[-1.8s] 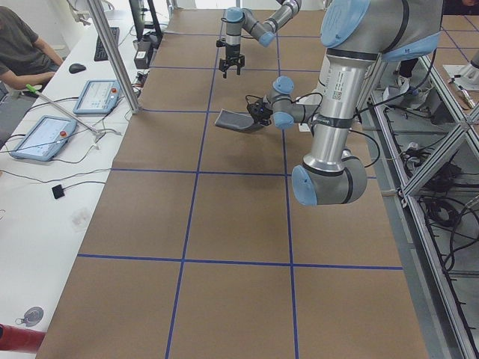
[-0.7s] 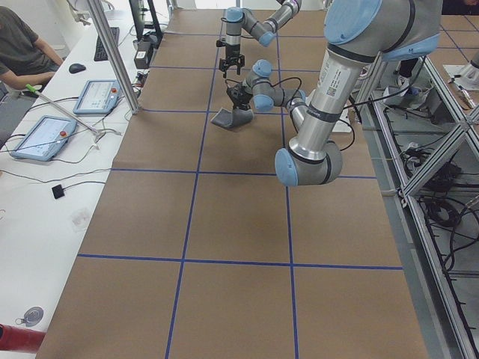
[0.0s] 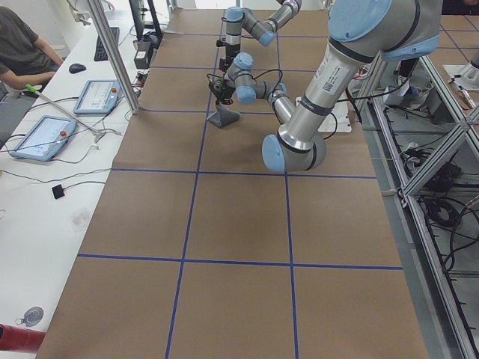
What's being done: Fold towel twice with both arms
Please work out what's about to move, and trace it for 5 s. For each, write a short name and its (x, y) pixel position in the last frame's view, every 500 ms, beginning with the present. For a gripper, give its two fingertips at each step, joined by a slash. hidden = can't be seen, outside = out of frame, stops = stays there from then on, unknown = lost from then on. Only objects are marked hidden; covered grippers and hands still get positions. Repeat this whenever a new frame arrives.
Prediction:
robot's left gripper: (217, 103)/(217, 103) (212, 108)/(212, 108) (209, 112)/(209, 112) (208, 114)/(207, 113) (210, 115)/(203, 104) (218, 118)/(208, 105) (221, 121)/(211, 108) (220, 115)/(210, 101) (220, 119)/(210, 105) (220, 123)/(209, 109) (220, 123)/(209, 109)
robot's right gripper: (226, 78)/(238, 75) (226, 78)/(238, 75) (226, 78)/(238, 75) (226, 78)/(239, 75) (226, 79)/(239, 75) (226, 78)/(239, 75) (225, 77)/(238, 74) (226, 84)/(239, 81) (229, 96)/(238, 91) (233, 103)/(237, 97) (229, 109)/(231, 105)

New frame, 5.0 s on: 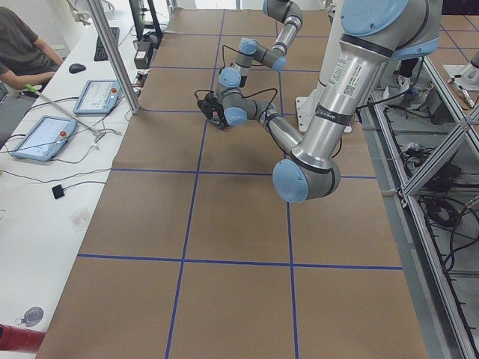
robot's right gripper: (230, 108)/(231, 104) (225, 110)/(226, 107) (222, 108)/(223, 105) (222, 109)/(223, 106) (222, 108)/(223, 108) (222, 107)/(222, 107) (222, 106)/(222, 106) (217, 102)/(217, 102) stops

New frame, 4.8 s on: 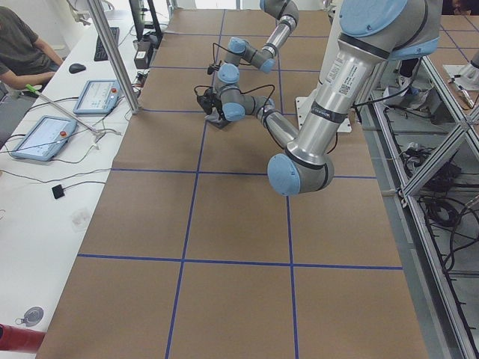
robot's right gripper: (218, 104)/(218, 104) (218, 104)/(218, 104) (218, 104)/(218, 104) (218, 104)/(218, 104) (218, 104)/(218, 104) (218, 104)/(218, 104) (218, 105)/(219, 103) (219, 99)/(222, 94) (218, 87)/(221, 82) (219, 77)/(222, 72) (219, 74)/(221, 70)

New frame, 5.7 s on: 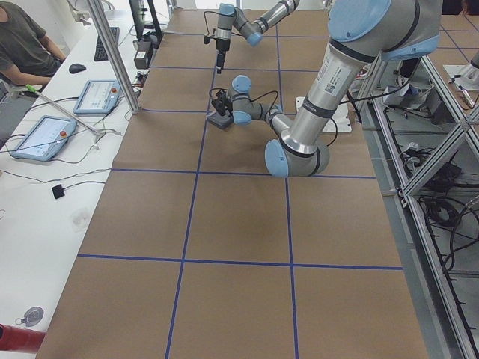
robot's left gripper: (229, 115)/(219, 102) (230, 113)/(221, 100) (227, 112)/(217, 98) (221, 146)/(218, 128) (219, 191)/(225, 174) (224, 229)/(230, 206) (227, 248)/(229, 221) (231, 255)/(231, 228) (229, 255)/(230, 228) (228, 257)/(230, 231) (222, 255)/(223, 228)
robot's right gripper: (219, 73)/(222, 69) (219, 71)/(222, 67) (217, 62)/(220, 58) (218, 45)/(221, 41) (227, 31)/(226, 24) (233, 20)/(231, 13) (236, 19)/(235, 12) (237, 16)/(236, 10) (237, 14)/(237, 8) stops

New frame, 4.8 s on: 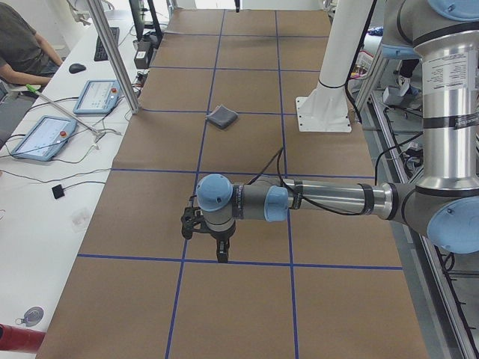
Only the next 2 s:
robot's left gripper: (225, 256)/(226, 230) (219, 252)/(221, 225) (218, 249)/(221, 222) stops

